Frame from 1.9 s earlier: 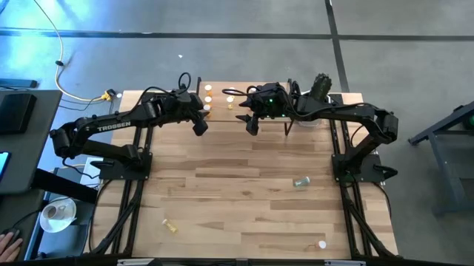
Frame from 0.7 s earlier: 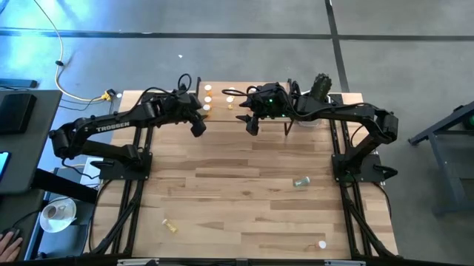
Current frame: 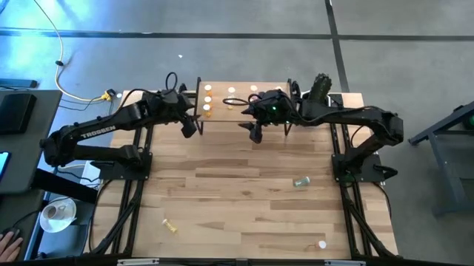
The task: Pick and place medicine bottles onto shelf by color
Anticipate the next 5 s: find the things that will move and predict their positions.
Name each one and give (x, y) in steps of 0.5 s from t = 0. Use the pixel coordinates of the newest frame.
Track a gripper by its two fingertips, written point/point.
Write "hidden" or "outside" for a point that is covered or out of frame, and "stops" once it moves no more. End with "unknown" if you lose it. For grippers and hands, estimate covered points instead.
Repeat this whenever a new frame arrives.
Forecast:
robot's left gripper: (195, 107)/(200, 116) (199, 127)/(201, 136) (198, 158)/(199, 168) (192, 181)/(193, 190) (181, 199)/(183, 208) (168, 214)/(173, 221) (168, 220)/(169, 230) (174, 228)/(172, 239) (173, 226)/(170, 237) (173, 223)/(170, 234) (173, 222)/(170, 233)
robot's right gripper: (239, 125)/(241, 114) (253, 153)/(254, 142) (257, 178)/(258, 166) (250, 188)/(251, 175) (244, 190)/(244, 178) (244, 189)/(244, 176) (244, 189)/(244, 176) (244, 188)/(244, 175) stops

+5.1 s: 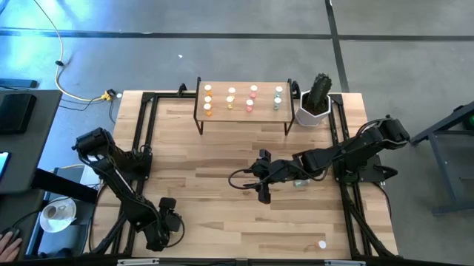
robot's left gripper: (173, 222)/(170, 233) (174, 222)/(173, 228) (179, 220)/(179, 224) (205, 204)/(207, 207) (232, 186)/(234, 187) (241, 176)/(243, 176) (246, 170)/(248, 169) (247, 169)/(248, 168) (247, 168)/(249, 167) (248, 166)/(250, 165) (248, 163)/(250, 162)
robot's right gripper: (243, 185)/(244, 173) (243, 184)/(244, 172) (243, 183)/(243, 170) (246, 189)/(243, 176) (244, 194)/(239, 184) (241, 192)/(236, 184) (240, 180)/(235, 175) (239, 174)/(236, 170) (239, 173)/(236, 169) stops

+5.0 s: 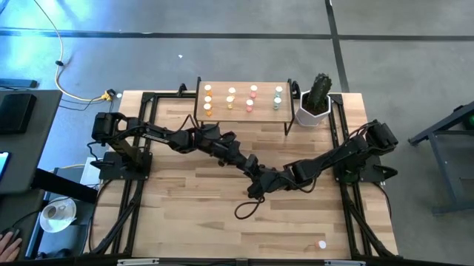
yellow medicine bottle: hidden hidden (243, 171) (242, 171) (243, 164) (253, 136) (258, 111) (244, 108) (232, 110) stops
robot's left gripper: (248, 163)/(250, 162) (249, 162)/(250, 161) (248, 160)/(251, 161) (249, 153)/(250, 155) (250, 132)/(249, 137) (247, 129)/(245, 135) (235, 115)/(236, 125) (220, 121)/(221, 131) (213, 124)/(215, 133) (210, 121)/(213, 129) (210, 121)/(213, 130)
robot's right gripper: (239, 170)/(237, 167) (239, 170)/(237, 167) (239, 170)/(237, 167) (238, 170)/(237, 166) (239, 164)/(238, 159) (248, 138)/(249, 131) (253, 108)/(255, 101) (238, 108)/(239, 102) (227, 107)/(228, 102) (226, 106)/(230, 102) (226, 109)/(230, 106)

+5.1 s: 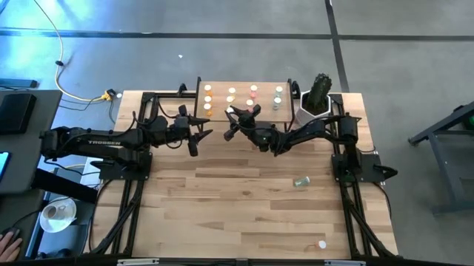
robot's left gripper: (210, 121)/(213, 130) (210, 121)/(213, 130) (210, 121)/(213, 130) (210, 121)/(213, 130) (210, 121)/(213, 130) (210, 121)/(213, 130) (210, 121)/(213, 130) (211, 124)/(213, 133) (214, 137)/(214, 146) (213, 154)/(212, 164) (211, 160)/(210, 170)
robot's right gripper: (226, 110)/(230, 106) (225, 109)/(228, 105) (225, 109)/(228, 106) (225, 109)/(228, 106) (223, 111)/(230, 105) (224, 109)/(230, 103) (224, 110)/(230, 103) (231, 121)/(237, 113) (247, 139)/(252, 130) (269, 167)/(272, 159) (295, 195)/(297, 186)

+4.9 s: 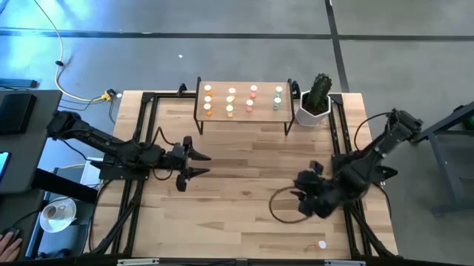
robot's right gripper: (290, 191)/(293, 182) (308, 212)/(310, 203) (317, 227)/(319, 218) (325, 245)/(325, 235) (323, 249)/(323, 239) (321, 248)/(321, 238) (319, 247)/(319, 237) (317, 245)/(318, 235) (317, 244)/(318, 237) (314, 243)/(314, 238) (293, 233)/(294, 228)

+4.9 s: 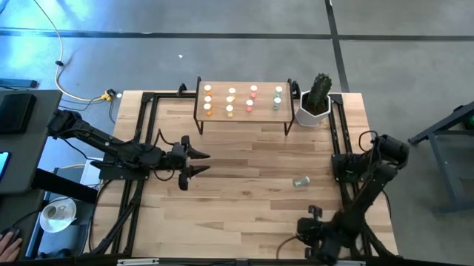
pink medicine bottle: hidden hidden hidden (251, 140) (251, 116) (251, 114) (250, 111) (251, 110) (252, 104) stops
robot's left gripper: (210, 157)/(210, 167) (210, 160)/(210, 169) (213, 159)/(213, 169) (213, 143)/(215, 152) (211, 127)/(214, 135) (209, 118)/(213, 126) stops
robot's right gripper: (298, 236)/(299, 231) (271, 212)/(271, 207) (254, 179)/(255, 174) (249, 144)/(250, 139) (249, 110)/(251, 106) (247, 113)/(249, 109) (248, 113)/(250, 109) (251, 111)/(252, 107) (252, 108)/(253, 105) (253, 109)/(255, 105) (252, 114)/(254, 110)

